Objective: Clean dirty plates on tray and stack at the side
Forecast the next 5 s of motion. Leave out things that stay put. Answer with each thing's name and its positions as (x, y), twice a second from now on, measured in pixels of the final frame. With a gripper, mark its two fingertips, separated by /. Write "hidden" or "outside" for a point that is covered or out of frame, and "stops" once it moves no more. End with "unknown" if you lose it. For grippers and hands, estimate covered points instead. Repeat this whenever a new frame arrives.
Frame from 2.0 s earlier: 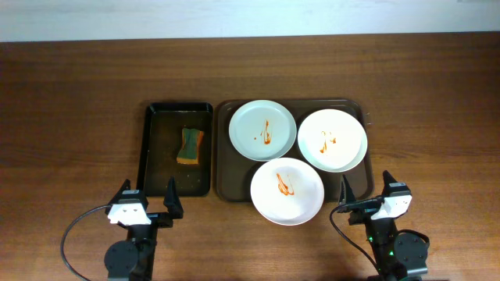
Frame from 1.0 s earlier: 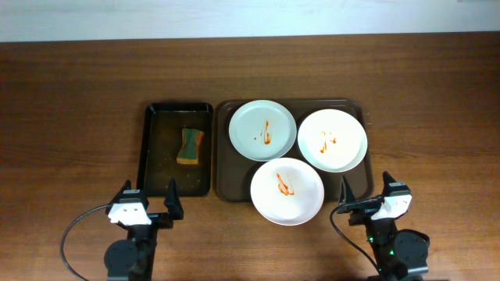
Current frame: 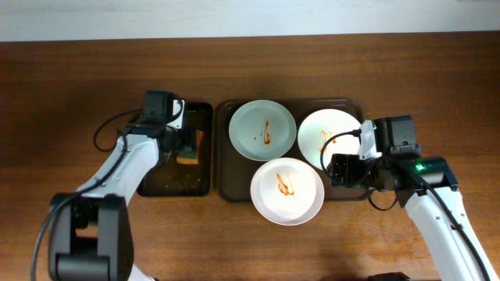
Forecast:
green and orange sponge: (190, 146) (189, 152) (189, 158) (188, 159) (187, 155) (186, 142) (180, 88) (183, 87) (194, 119) (223, 136) (292, 177)
pale pink plate: (287, 191) (287, 191) (287, 191) (287, 191) (287, 191) (282, 192) (280, 183) stops
pale blue plate: (262, 130) (262, 130) (262, 130) (262, 130) (262, 130) (262, 130) (253, 117) stops
robot's left gripper: (173, 139)/(195, 139) (192, 149)/(193, 149) (190, 143)/(190, 143) (189, 151)/(189, 151) (189, 154)/(189, 154) (187, 147)/(187, 147) (176, 82)/(176, 82) (179, 95)/(179, 95) (208, 157)/(208, 157) (220, 135)/(220, 135) (296, 177)/(296, 177)
robot's right gripper: (328, 170)/(362, 173) (328, 170)/(362, 172) (328, 170)/(362, 172) (325, 180)/(348, 182) (320, 188)/(323, 188) (314, 190)/(314, 190) (312, 179)/(312, 179) stops

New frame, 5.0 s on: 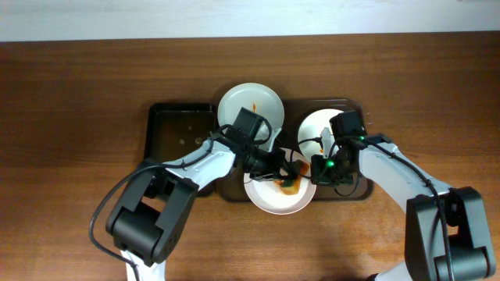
green and orange sponge: (292, 177) (262, 170) (206, 149) (185, 154) (187, 157) (187, 159) (187, 159) (187, 159) (200, 157) (256, 153) (274, 167)
pale pink plate: (280, 181) (279, 182) (283, 179) (304, 157) (333, 137) (369, 128) (420, 151) stops
pale blue plate: (251, 114) (251, 114) (251, 114) (251, 114) (251, 114) (251, 114) (251, 114) (252, 120) (257, 147) (265, 165) (265, 165)
robot's left gripper: (296, 177)/(296, 177) (262, 169)/(262, 169) (196, 144)/(196, 144) (185, 150)/(185, 150) (188, 156)/(188, 156) (188, 157)/(188, 157) (188, 158)/(188, 158) (188, 158)/(188, 158) (192, 157)/(192, 157) (262, 151)/(262, 151) (282, 167)/(282, 167)
robot's right gripper: (312, 179)/(313, 179) (313, 182)/(313, 182) (313, 185)/(315, 186) (349, 153)/(349, 153) (339, 129)/(339, 129) (433, 145)/(433, 145) (372, 117)/(390, 125) (278, 116)/(292, 115) (292, 149)/(292, 149) (297, 165)/(297, 165) (297, 165)/(297, 165)

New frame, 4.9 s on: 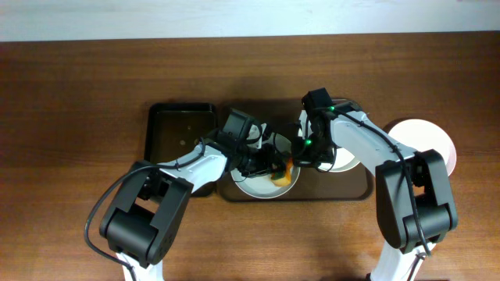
green and orange sponge: (282, 170) (242, 153) (244, 159) (223, 158) (191, 162) (187, 155) stops
pale blue plate: (265, 165) (264, 165) (264, 165) (264, 165) (263, 167) (295, 138) (297, 126) (316, 119) (422, 134) (423, 150) (423, 150)
cream white plate: (332, 140) (332, 140) (332, 140) (332, 140) (332, 140) (332, 140) (332, 140) (332, 140) (332, 140) (332, 140) (318, 147)
robot's left gripper: (285, 168)/(285, 168) (242, 153)/(242, 153) (249, 161)/(249, 161) (232, 148)/(232, 148) (191, 160)/(191, 160) (187, 154)/(187, 154) (176, 152)/(196, 152) (177, 150)/(197, 150) stops
robot's right gripper: (297, 165)/(297, 165) (297, 165)/(297, 165) (297, 165)/(297, 165) (298, 166)/(298, 166) (295, 168)/(295, 168) (330, 134)/(330, 134) (333, 123)/(333, 123) (354, 123)/(354, 123) (450, 158)/(450, 158) (381, 147)/(396, 158) (355, 157)/(361, 159)

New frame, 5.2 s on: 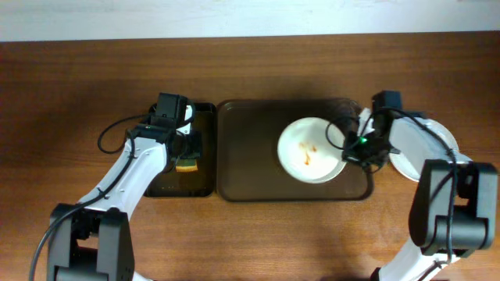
green and orange sponge: (187, 155) (187, 155) (187, 146) (189, 160) (189, 152) (187, 120) (186, 101) (192, 130) (234, 141) (274, 147) (269, 152)
cream white plate: (312, 150) (281, 155) stops
robot's left gripper: (181, 148)/(199, 147) (182, 148)/(203, 148) (190, 149)/(190, 149) (182, 153)/(198, 152) (191, 151)/(191, 151) (189, 117)/(189, 117) (186, 101)/(186, 101) (187, 124)/(187, 124) (228, 131)/(228, 131) (296, 154)/(296, 154) (269, 158)/(269, 158)
robot's right gripper: (343, 159)/(343, 159) (314, 160)/(314, 160) stops

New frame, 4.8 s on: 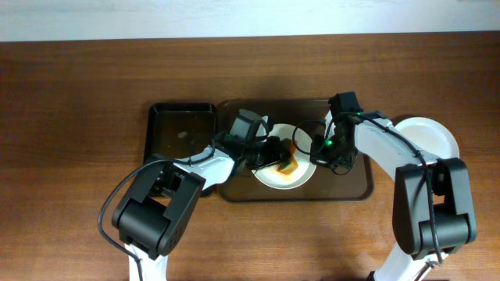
green and orange sponge: (287, 158) (246, 148) (194, 153) (170, 158) (188, 155) stops
cream white plate: (283, 156) (282, 156) (281, 155) (280, 155) (280, 155) (280, 155) (292, 148) (296, 132) (310, 124) (337, 126) (375, 136)
robot's left gripper: (290, 156)/(290, 156) (251, 140)/(251, 140) (192, 151)/(192, 151) (184, 154)/(184, 154) (186, 156)/(186, 156) (188, 157)/(196, 158) (168, 148)/(205, 150) stops
robot's right gripper: (314, 163)/(314, 163) (314, 162)/(314, 163) (312, 163)/(313, 163) (312, 163)/(312, 163) (312, 163)/(312, 163) (312, 163)/(312, 163) (333, 150)/(334, 150) (319, 128)/(319, 128) (325, 124)/(326, 124) (406, 138)/(406, 138) (462, 152)/(468, 161)

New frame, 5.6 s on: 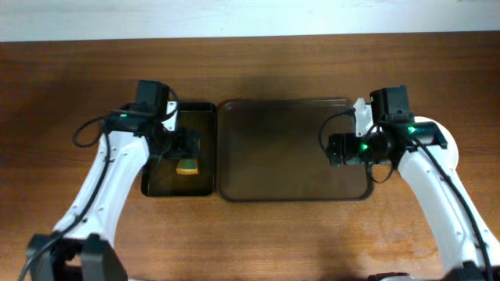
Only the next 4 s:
robot's left gripper: (158, 151)/(196, 149) (136, 180)/(180, 181) (136, 180)/(180, 181) (136, 181)/(180, 182) (136, 182)/(180, 182) (132, 182)/(176, 181) (119, 173)/(163, 170) (133, 180)/(174, 179) (133, 180)/(174, 179)
robot's right gripper: (329, 153)/(364, 152) (363, 182)/(409, 177) (366, 178)/(413, 174) (352, 170)/(395, 162) (344, 177)/(383, 171) stops

